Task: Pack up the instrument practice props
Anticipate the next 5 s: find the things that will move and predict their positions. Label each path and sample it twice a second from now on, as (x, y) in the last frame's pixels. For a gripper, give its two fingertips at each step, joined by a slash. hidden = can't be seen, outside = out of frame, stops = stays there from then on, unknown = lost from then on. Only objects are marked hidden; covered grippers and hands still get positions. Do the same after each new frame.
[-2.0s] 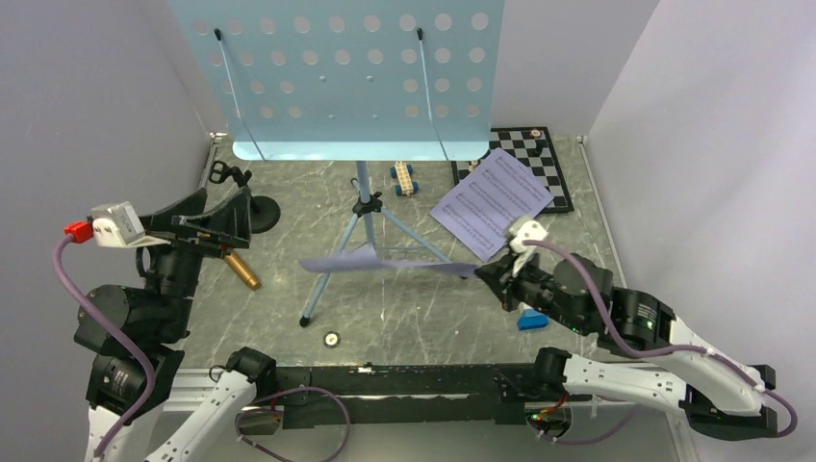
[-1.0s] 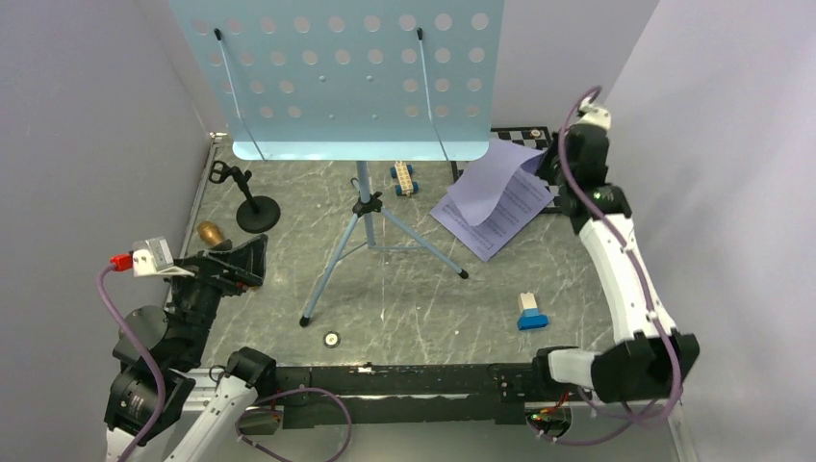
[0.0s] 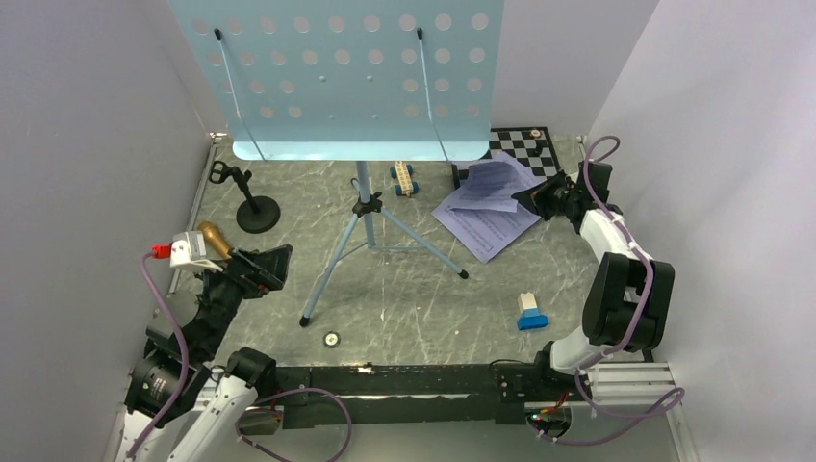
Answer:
light blue music stand: (356, 130) (356, 130) (356, 130) (356, 130) (356, 130) (356, 130) (356, 130) (356, 130) (350, 131) (326, 132) (319, 133)
robot's left gripper: (258, 251)/(289, 244) (263, 255)/(293, 249) (263, 263)/(293, 257) (265, 272)/(295, 265) (265, 275)/(296, 267) (296, 258)/(326, 261) (313, 208)/(343, 224) (324, 225)/(350, 239) (326, 251)/(351, 256) (308, 251)/(333, 251) (300, 242)/(331, 242)
robot's right gripper: (514, 196)/(514, 197) (509, 207)/(509, 208) (510, 219)/(511, 221) (513, 223)/(525, 242) (489, 186)/(512, 195) (435, 259)/(460, 252) (427, 258)/(453, 249) (427, 262)/(451, 252) (424, 265)/(440, 258) (414, 278)/(419, 275) (391, 317)/(392, 316)

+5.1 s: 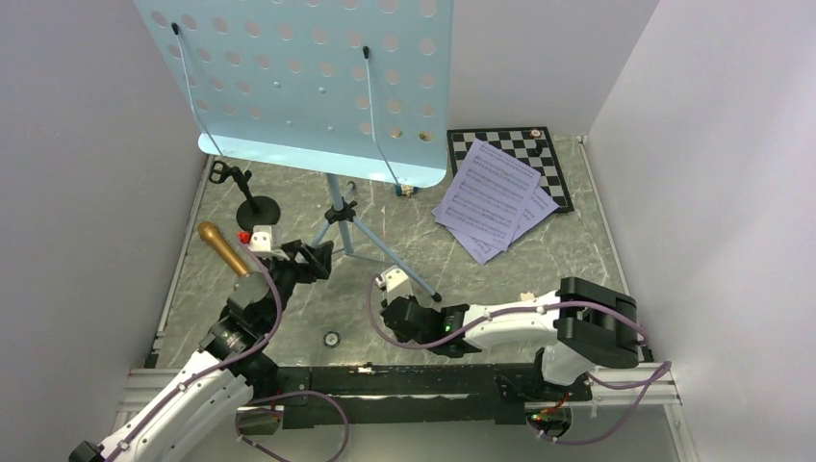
light blue music stand: (319, 133) (319, 133) (319, 133) (322, 134) (330, 140) (309, 141) (296, 143) stops
robot's left gripper: (300, 241)/(331, 241) (293, 245)/(325, 245) (297, 259)/(328, 260) (304, 252)/(327, 254) (313, 245)/(328, 249) (288, 236)/(306, 238) (275, 220)/(312, 221) (285, 202)/(323, 214) (282, 167)/(315, 178) (298, 151)/(323, 163) (311, 149)/(318, 153)
robot's right gripper: (391, 318)/(392, 317) (394, 271)/(422, 258) (395, 280)/(417, 265) (405, 280)/(412, 275) (404, 300)/(410, 296) (373, 302)/(379, 299) (360, 318)/(383, 307) (396, 262)/(418, 257) (380, 249)/(398, 242) (366, 232)/(382, 227) (363, 225)/(376, 226)

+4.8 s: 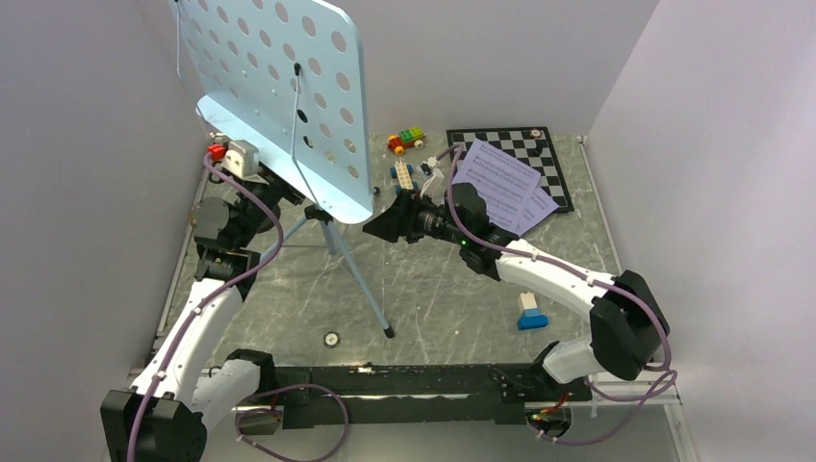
robot's right gripper: (364, 226)/(379, 225) (350, 207)/(363, 214) (337, 207)/(347, 217) (330, 208)/(337, 214) (330, 209)/(335, 214) (328, 213)/(335, 211) (338, 220)/(354, 219) (330, 217)/(336, 222) stops

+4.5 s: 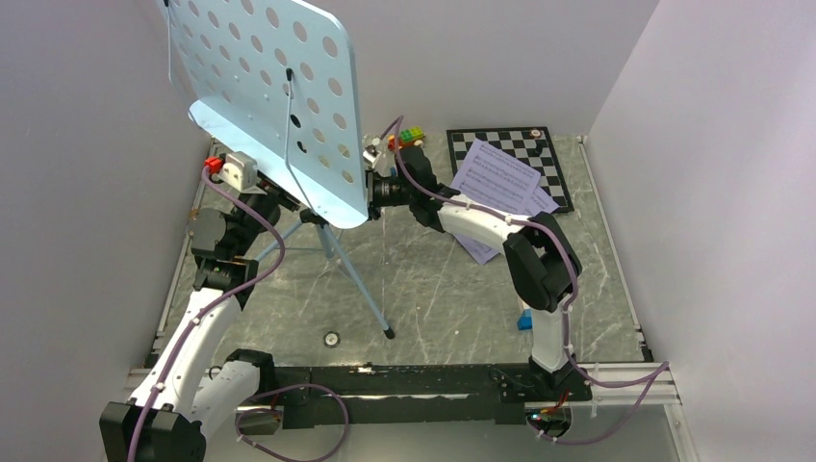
robot's right gripper: (329, 216)/(329, 217) (333, 219)/(334, 218) (335, 217)/(336, 215) (343, 216)/(366, 195) (331, 226)/(347, 211) (336, 224)/(340, 218) (338, 223)/(338, 223) (337, 224)/(337, 224) (354, 205)/(374, 183) (338, 227)/(349, 207) (334, 218)/(339, 209)

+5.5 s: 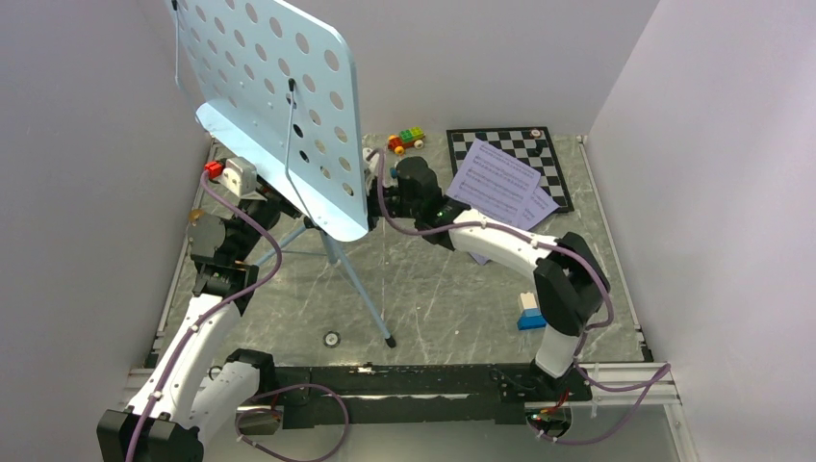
robot's right gripper: (331, 217)/(332, 217) (335, 224)/(335, 223) (339, 229)/(339, 228) (340, 242)/(362, 211) (352, 204)/(373, 204) (337, 222)/(347, 233) (336, 224)/(340, 229) (333, 227)/(338, 227) (338, 229)/(344, 222) (359, 233)/(383, 212) (351, 230)/(381, 208)

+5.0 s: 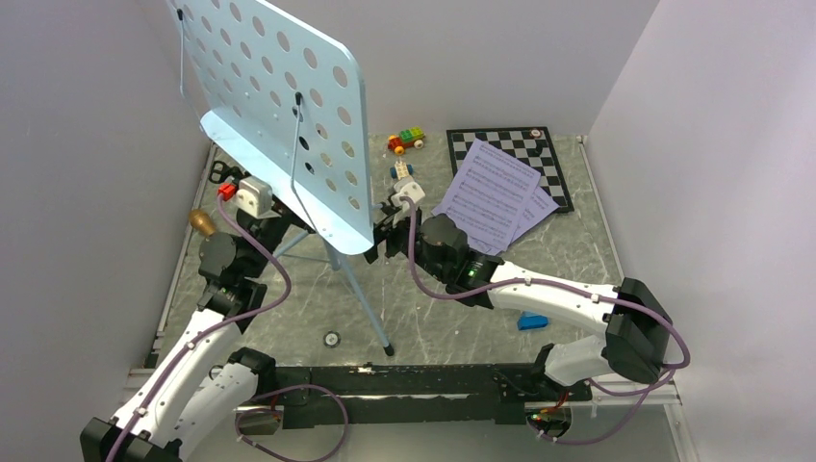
light blue music stand: (297, 162) (304, 166) (308, 170) (303, 177) (301, 180) (301, 179) (303, 179) (304, 179) (306, 178) (311, 175) (312, 174)
robot's left gripper: (318, 170)/(325, 174) (325, 175)/(333, 179) (327, 177)/(334, 181) (327, 195)/(333, 198) (326, 196)/(332, 200) (326, 196)/(332, 199) (328, 196)/(334, 199) (329, 196)/(335, 199) (330, 196)/(336, 199) (323, 201)/(344, 211) (316, 214)/(341, 225)
robot's right gripper: (352, 231)/(382, 209) (361, 229)/(393, 205) (362, 231)/(394, 205) (352, 214)/(381, 191) (345, 236)/(363, 216) (344, 235)/(358, 217) (338, 234)/(353, 209) (339, 232)/(349, 216) (345, 233)/(346, 230) (350, 226)/(373, 196) (332, 212)/(355, 182)

